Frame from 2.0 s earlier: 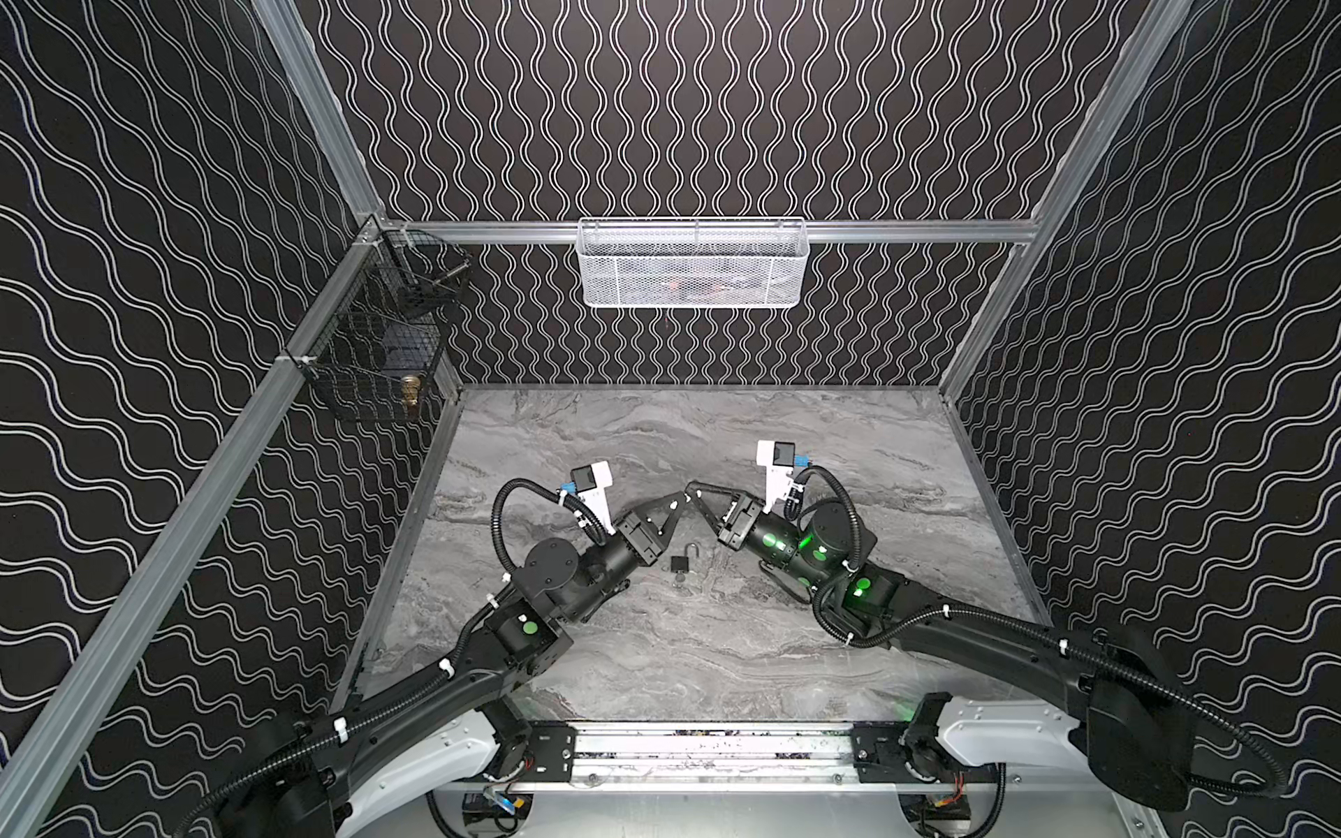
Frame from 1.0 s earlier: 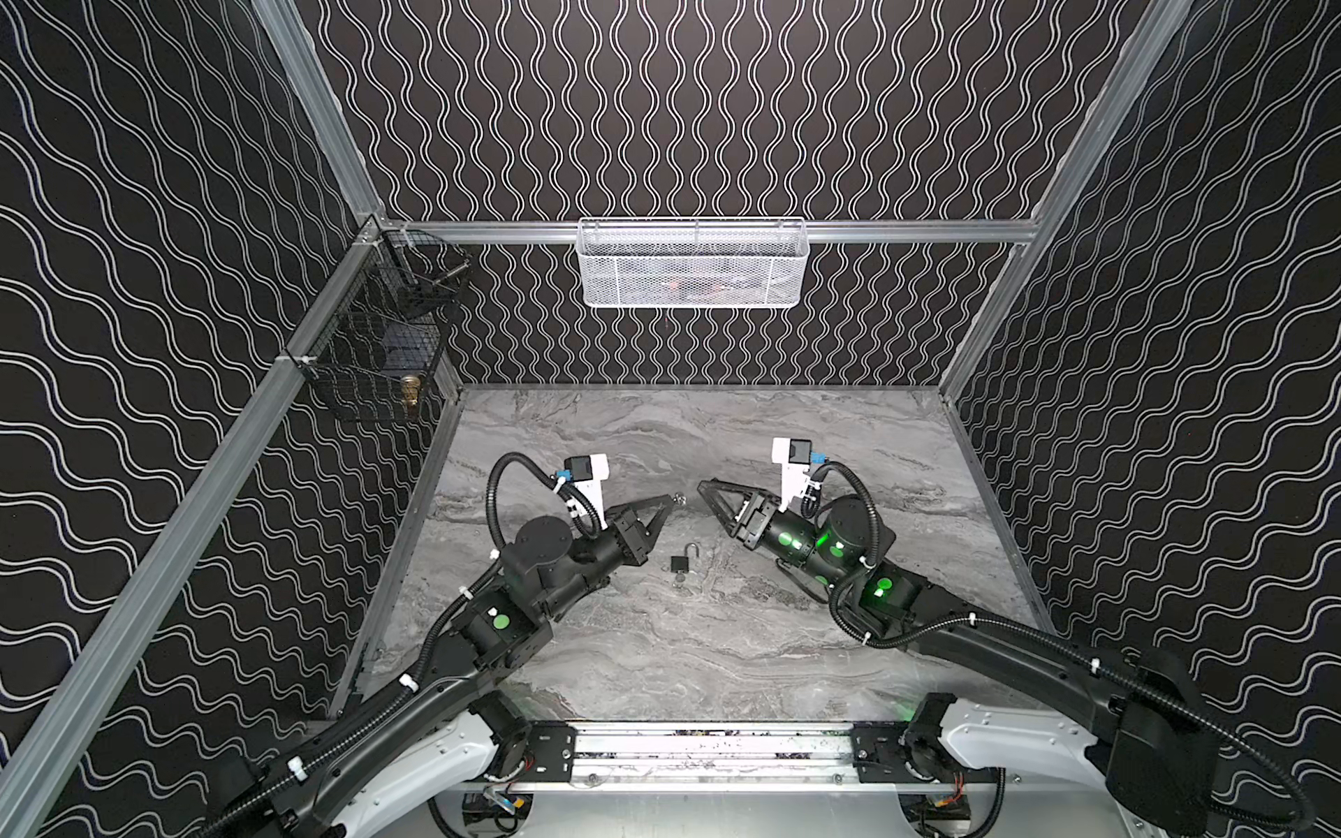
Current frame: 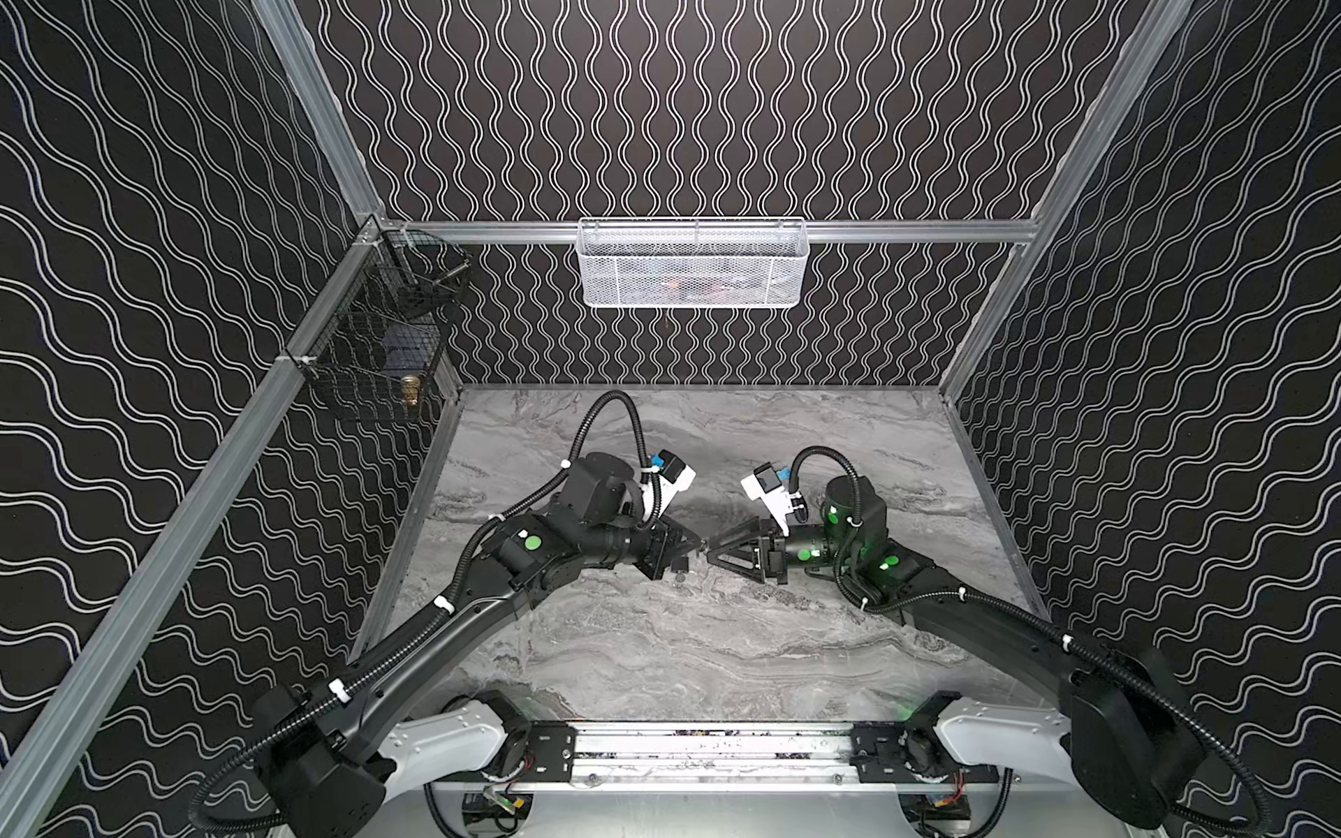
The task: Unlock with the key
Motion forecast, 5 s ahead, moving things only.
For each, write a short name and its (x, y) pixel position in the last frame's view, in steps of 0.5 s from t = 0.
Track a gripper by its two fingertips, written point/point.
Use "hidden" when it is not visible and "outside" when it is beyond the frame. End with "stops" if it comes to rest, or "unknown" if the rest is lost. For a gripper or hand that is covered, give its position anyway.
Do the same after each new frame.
left gripper: (700, 538)/(700, 545) (704, 543)/(704, 547) (708, 545)/(706, 549) (698, 534)/(695, 543) (678, 521)/(668, 533) (662, 549)/(633, 558) (664, 558)/(603, 562) (659, 561)/(604, 566) (650, 560)/(608, 564) (643, 561)/(609, 565) (638, 563)/(606, 569)

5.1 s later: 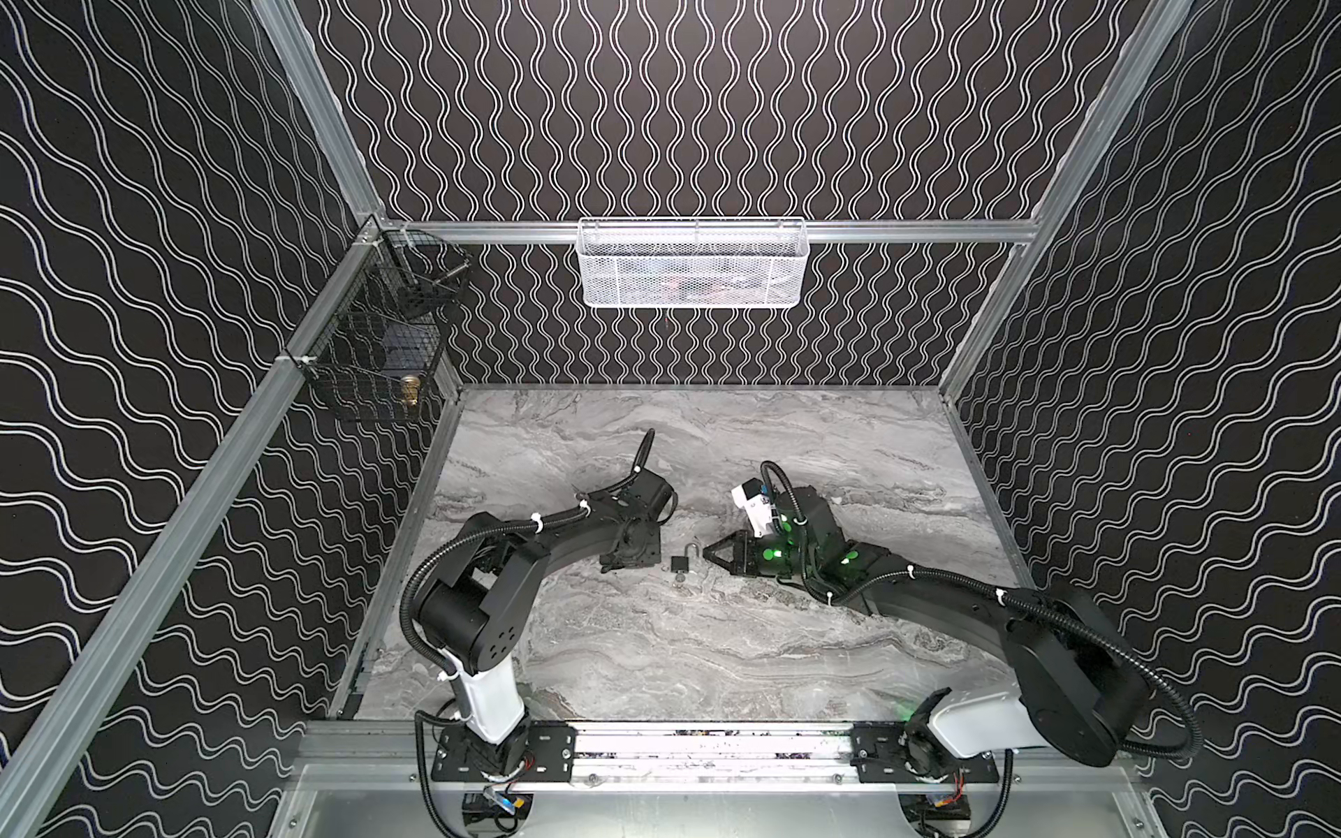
small silver key: (698, 551) (686, 563) (654, 586) (624, 583) (612, 579) (608, 577) (604, 571) hidden hidden (614, 567) (616, 561)
left gripper: (637, 564)/(606, 570) (627, 561)/(602, 570) (626, 549)/(614, 561) stops
right gripper: (702, 549)/(702, 555) (689, 561)/(690, 567) (657, 584)/(658, 590) (628, 581)/(628, 587) (614, 577)/(614, 583) (610, 574)/(610, 581) (606, 569)/(606, 575) (607, 564)/(607, 571) (614, 564)/(614, 570) stops

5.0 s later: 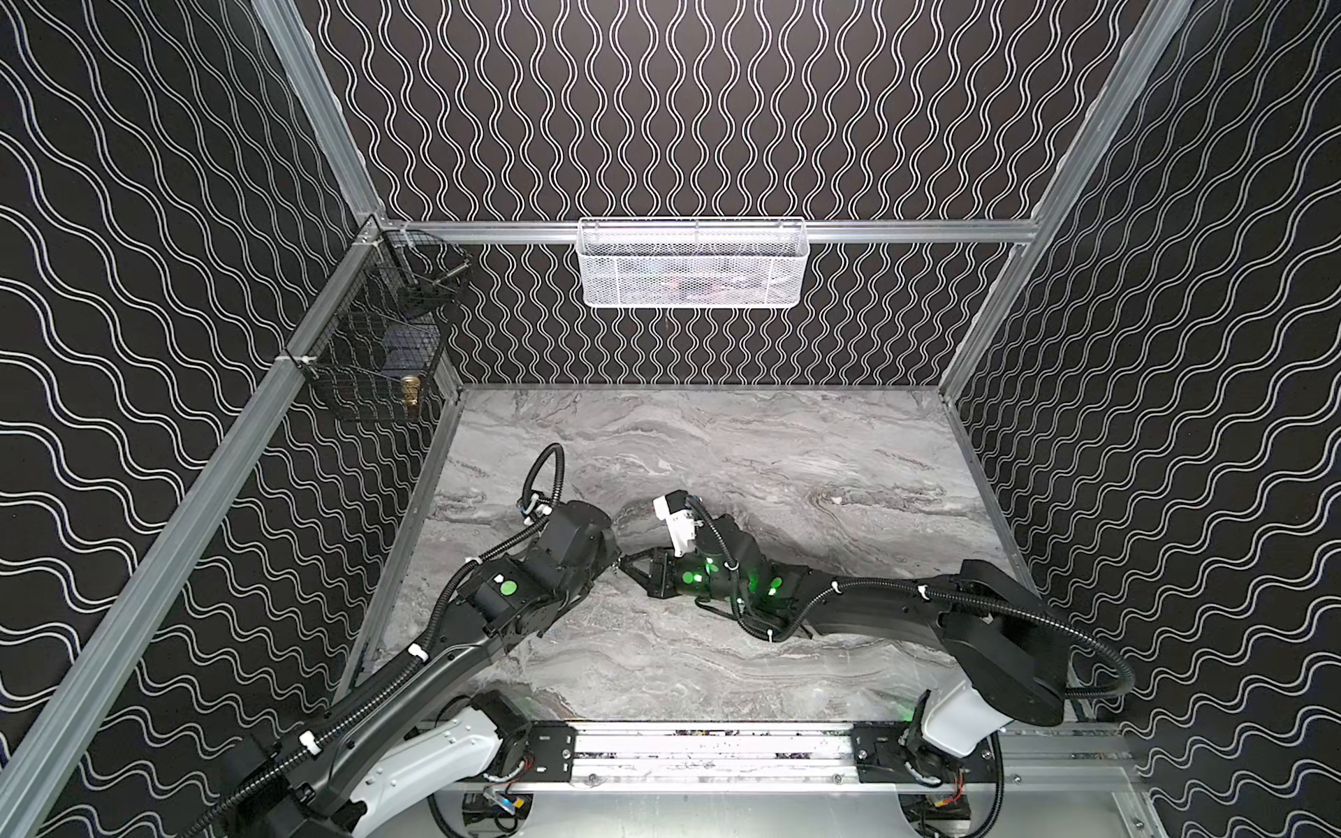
small silver key: (616, 561) hidden hidden hidden hidden (624, 536) (624, 533) (626, 529) (627, 528) hidden hidden
left gripper: (616, 547)/(606, 557) (617, 546)/(606, 556) (618, 544)/(607, 554) (619, 541)/(608, 551) (620, 537)/(609, 546) (625, 521)/(610, 521) (628, 512)/(606, 510) (629, 510)/(606, 508) (631, 509)/(608, 507) (628, 512)/(604, 509) (626, 522)/(601, 519)
right gripper: (618, 559)/(618, 566) (617, 557)/(617, 563) (615, 556)/(615, 562) (614, 555)/(614, 561) (616, 553)/(616, 560) (624, 538)/(624, 544) (627, 531)/(627, 537) (628, 527)/(628, 533) (629, 526)/(629, 532) (631, 536)/(631, 542) (643, 546)/(643, 552)

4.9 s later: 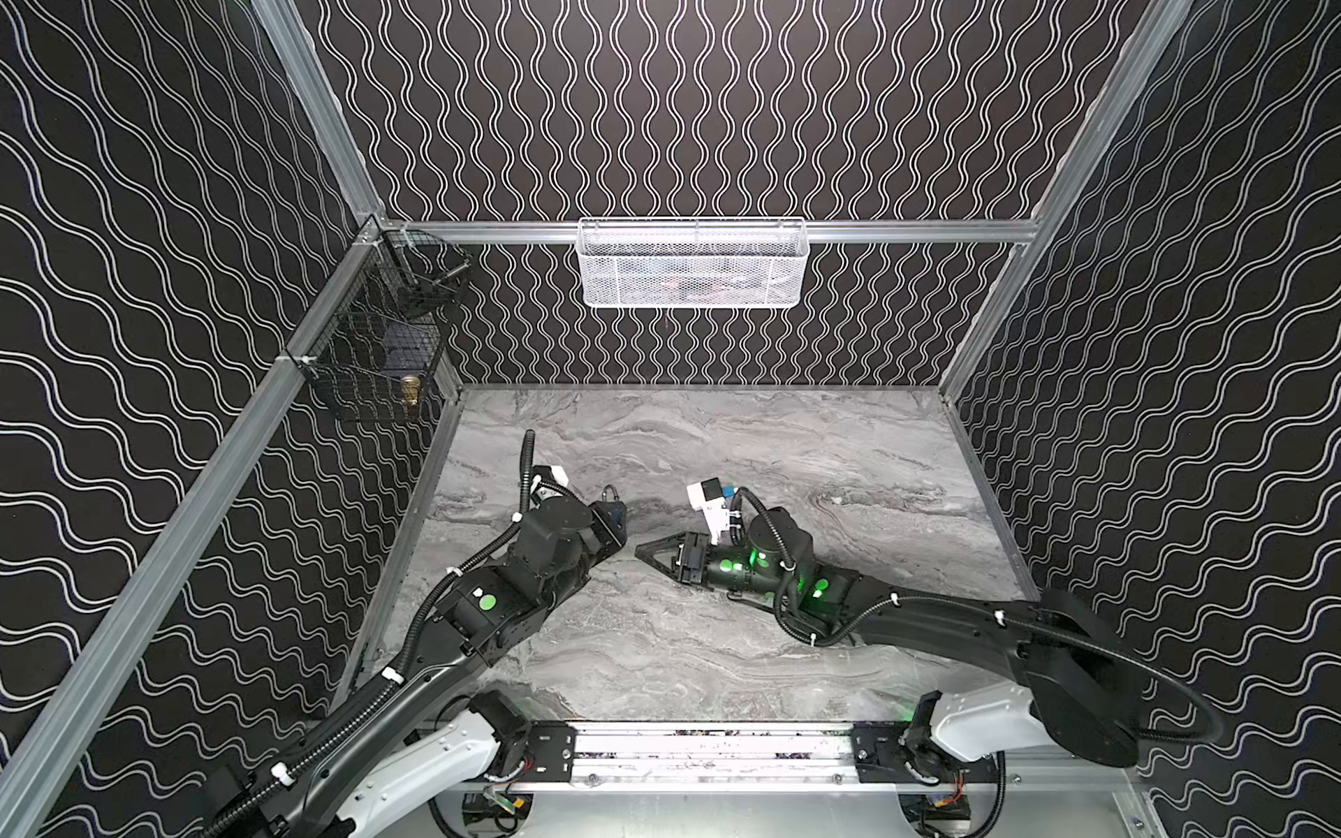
blue padlock: (612, 509) (620, 547) (643, 557) (647, 556) (648, 558) (650, 559) (654, 559) (664, 561) hidden hidden hidden
left gripper: (624, 515)/(599, 511) (631, 551)/(608, 551) (654, 564)/(631, 557) (657, 566)/(635, 555) (654, 568)/(635, 553) (654, 570)/(638, 553) (658, 570)/(641, 553) (668, 572)/(654, 555) (693, 609)/(676, 596) (692, 643)/(672, 630) (682, 650)/(664, 632)
right gripper: (635, 549)/(635, 555) (677, 534)/(677, 541) (668, 517)/(668, 524) (647, 515)/(648, 522) (650, 525)/(652, 531) (664, 530)/(667, 536) (687, 530)/(689, 536) (712, 530)/(714, 536) (739, 546)/(739, 552) (750, 553)/(750, 559) (751, 546)/(751, 552)

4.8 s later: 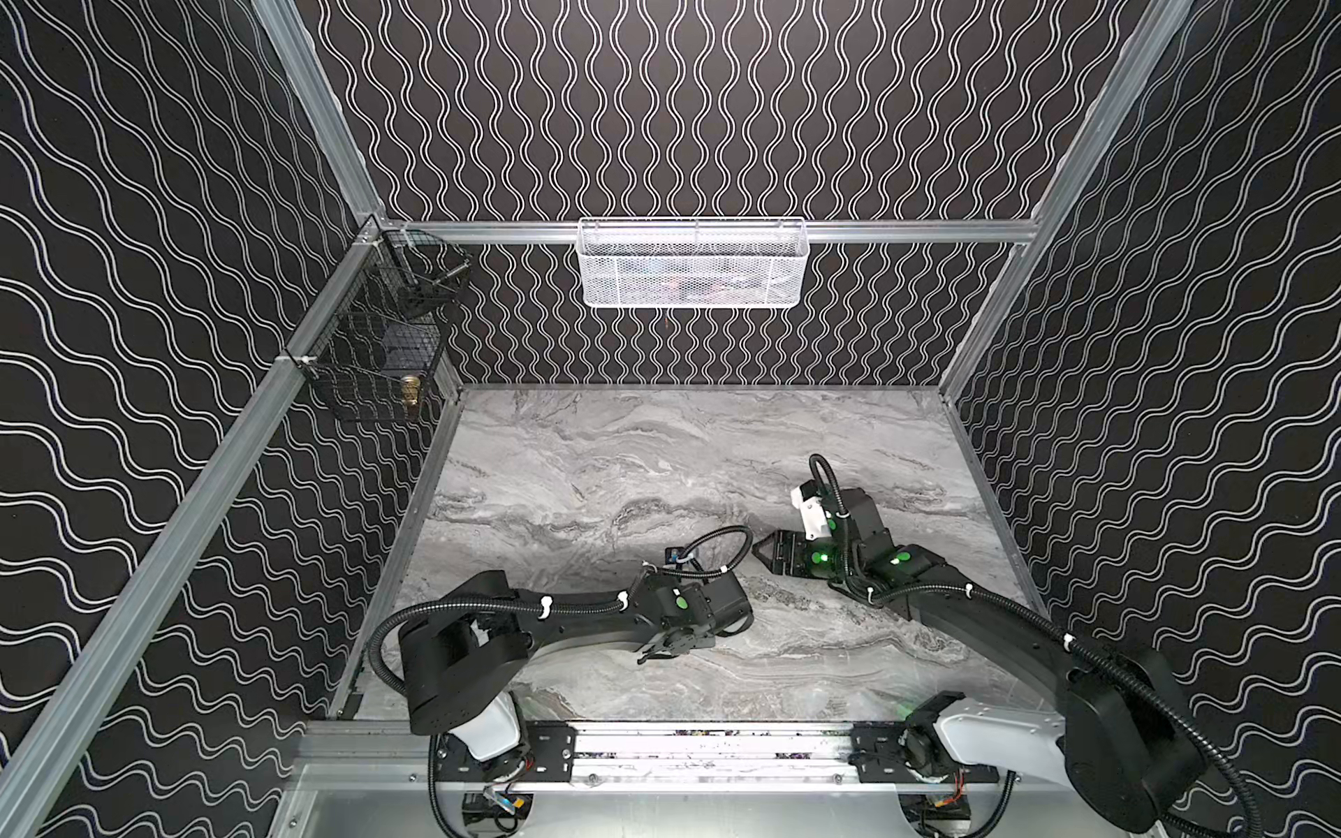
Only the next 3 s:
left gripper: (683, 649)/(664, 633) (681, 652)/(664, 631) (683, 655)/(657, 631) (688, 607)/(661, 590) (633, 551)/(603, 543) (550, 521)/(515, 515) (563, 513)/(524, 508)
right gripper: (750, 547)/(750, 553) (752, 545)/(752, 551) (757, 541)/(757, 547) (785, 511)/(790, 525) (838, 495)/(838, 516) (885, 503)/(873, 527) (876, 498)/(865, 530)

